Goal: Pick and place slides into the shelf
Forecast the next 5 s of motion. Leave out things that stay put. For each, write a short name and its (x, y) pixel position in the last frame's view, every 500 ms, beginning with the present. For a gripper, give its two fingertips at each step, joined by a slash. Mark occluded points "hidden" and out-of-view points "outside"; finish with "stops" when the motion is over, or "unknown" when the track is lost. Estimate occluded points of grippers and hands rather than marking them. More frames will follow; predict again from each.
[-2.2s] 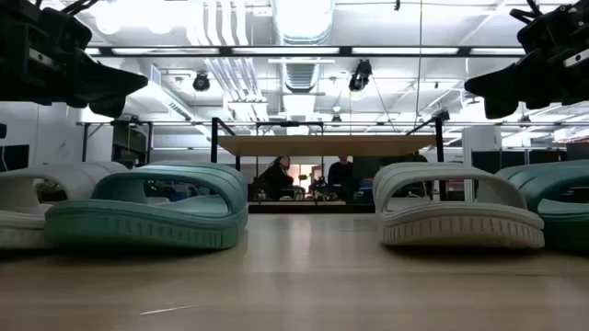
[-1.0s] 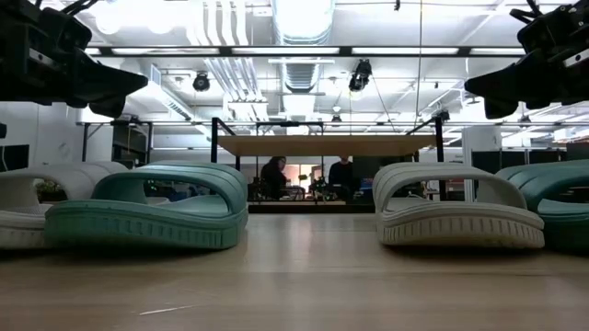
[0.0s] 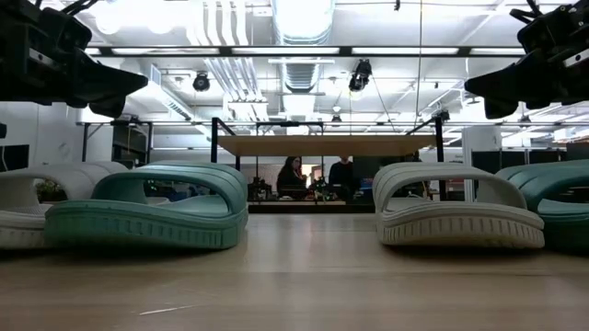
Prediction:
robot's left gripper: (145, 87)/(145, 87) (145, 87)/(145, 87) (145, 87)/(145, 87) (145, 87)/(145, 87) (145, 87)/(145, 87) (145, 87)/(145, 87) (145, 87)/(145, 87) (145, 87)/(145, 87) (145, 87)/(145, 87) (146, 81)/(146, 81) (142, 23)/(140, 22)
robot's right gripper: (466, 86)/(466, 86) (466, 86)/(466, 86) (466, 86)/(466, 86) (466, 86)/(466, 86) (466, 86)/(466, 86) (466, 86)/(466, 86) (466, 86)/(465, 86) (466, 86)/(466, 86) (466, 86)/(465, 86) (465, 81)/(465, 81) (477, 2)/(477, 3)

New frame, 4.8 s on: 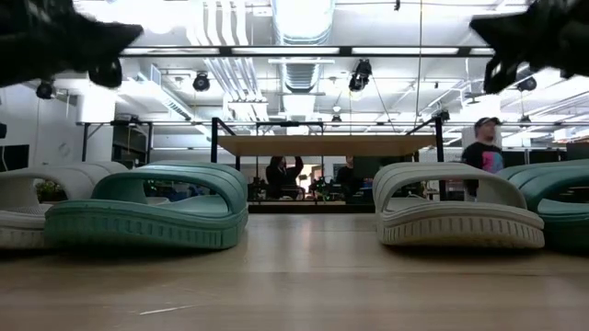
robot's left gripper: (142, 37)/(142, 37) (157, 15)/(149, 4) (173, 0)/outside outside outside (174, 1)/outside (185, 16)/(176, 2) (185, 6)/outside stops
robot's right gripper: (470, 21)/(470, 21) outside outside outside outside outside outside outside outside outside outside

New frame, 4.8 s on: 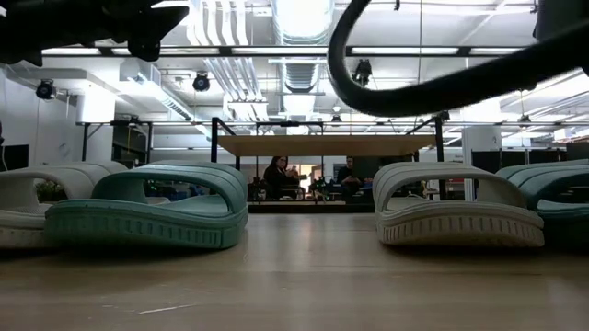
teal slide sandal: (572, 206) (570, 205) (567, 205) (565, 204) (566, 204) (566, 204) (565, 204) (564, 204) (564, 201) (564, 197) (559, 188)
robot's left gripper: (185, 7)/outside (186, 8)/outside (187, 10)/outside (190, 13)/outside (191, 14)/outside stops
robot's right gripper: outside outside/(587, 171) outside/(584, 178) (584, 175)/(584, 175) outside/(586, 169) outside/(586, 160) outside/(571, 169) (576, 201)/(557, 169) (574, 188)/(573, 186) (579, 181)/(578, 180) (571, 171)/(571, 170)

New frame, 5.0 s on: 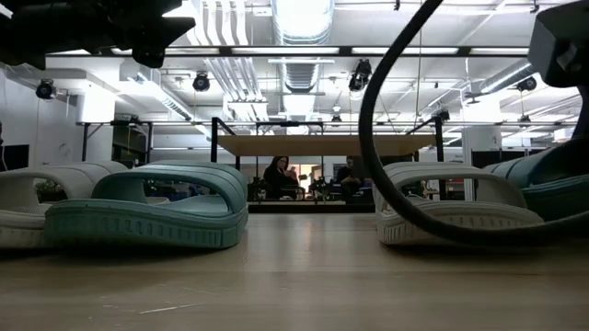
teal slide sandal: (559, 188) (538, 162) (506, 96) (468, 44) (422, 13) (394, 6) (371, 3) (358, 4) (362, 8) (341, 9) (314, 9)
robot's left gripper: (192, 17)/(184, 3) (192, 17)/(184, 3) (192, 17)/(184, 3) (194, 19)/(185, 5) (194, 19)/(186, 5) (194, 18)/(186, 4) (197, 23)/(189, 10) (202, 25)/(194, 11) (198, 13)/outside outside outside
robot's right gripper: (571, 171)/(571, 170) (558, 143)/(558, 142) (514, 77)/(514, 77) (467, 20)/(467, 20) outside outside outside outside outside outside outside

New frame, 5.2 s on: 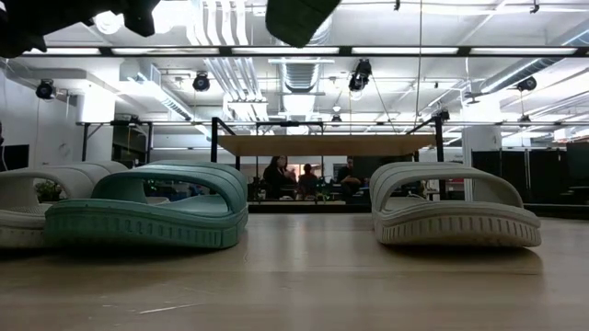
teal slide sandal: (303, 9) (297, 22) (286, 33) (272, 43) (271, 48) (264, 47) (256, 64) (255, 78) (257, 92) (258, 104) (258, 113)
robot's right gripper: outside (316, 4)/(316, 4) (293, 22)/(294, 22) (284, 31)/(284, 31) (284, 38)/(284, 38) (277, 40)/(277, 40) (264, 51)/(265, 51) (270, 78)/(270, 78) (265, 81)/(265, 81) (268, 97)/(268, 97) (265, 114)/(265, 114)

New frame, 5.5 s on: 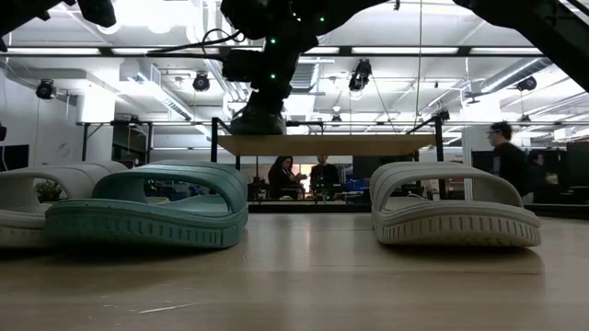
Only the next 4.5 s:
robot's right gripper: (263, 113)/(263, 113) (263, 107)/(263, 107) (263, 104)/(263, 104) (260, 106)/(260, 106) (260, 108)/(260, 108) (258, 111)/(258, 111) (256, 113)/(257, 110) (255, 113)/(258, 106) (252, 110)/(256, 104) (243, 105)/(248, 101)

